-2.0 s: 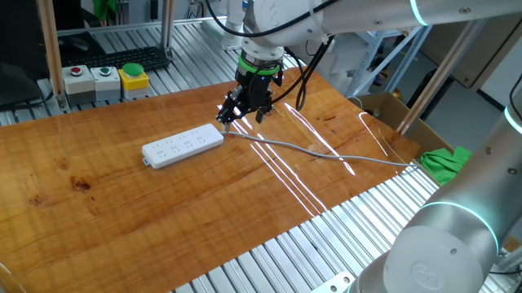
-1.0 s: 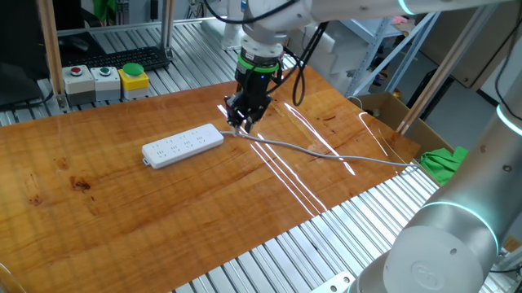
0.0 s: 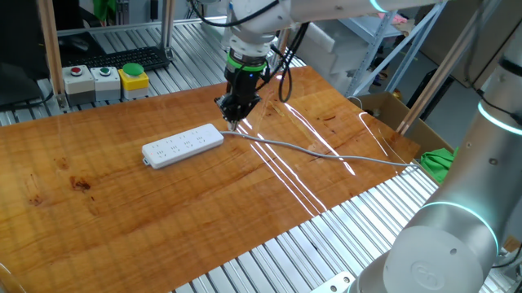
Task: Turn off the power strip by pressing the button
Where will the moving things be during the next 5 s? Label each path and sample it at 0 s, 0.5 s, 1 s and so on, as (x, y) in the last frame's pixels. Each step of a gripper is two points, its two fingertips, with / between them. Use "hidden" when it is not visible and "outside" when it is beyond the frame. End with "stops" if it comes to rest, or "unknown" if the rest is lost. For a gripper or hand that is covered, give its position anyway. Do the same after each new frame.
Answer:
gripper: (231, 130)/(231, 130) (225, 126)/(225, 126) (222, 124)/(222, 124) (219, 124)/(219, 124) (218, 125)/(218, 125) (217, 127)/(217, 127) (215, 130)/(215, 130) (215, 133)/(215, 133) stops

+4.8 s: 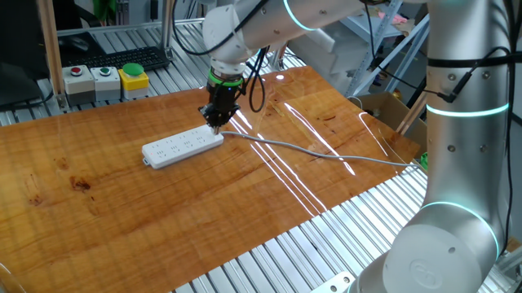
gripper: (215, 134)/(215, 134) (215, 134)/(215, 134) (215, 134)/(215, 134) (214, 135)/(216, 134) (212, 135)/(217, 133) (210, 136)/(219, 133) (209, 135)/(223, 129) stops

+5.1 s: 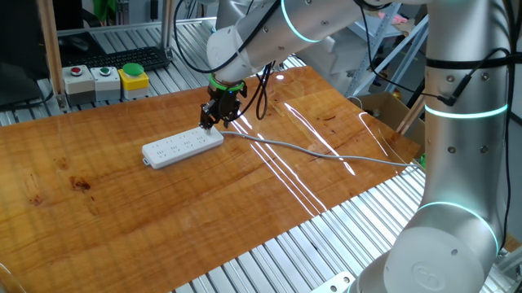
gripper: (209, 134)/(224, 128) (201, 134)/(219, 128) (201, 131)/(219, 126) (212, 123)/(227, 118) (214, 123)/(230, 117) (213, 130)/(229, 125) (212, 132)/(228, 126) (210, 132)/(226, 126) stops

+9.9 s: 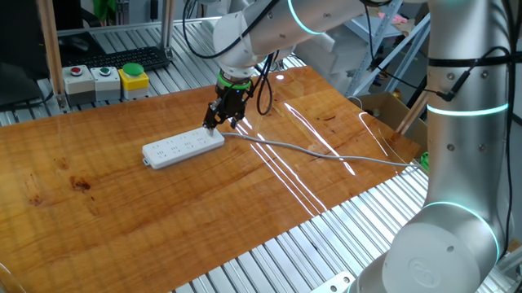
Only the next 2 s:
gripper: (210, 136)/(231, 129) (210, 137)/(231, 130) (213, 132)/(234, 126) (212, 126)/(232, 120) (219, 125)/(225, 123)

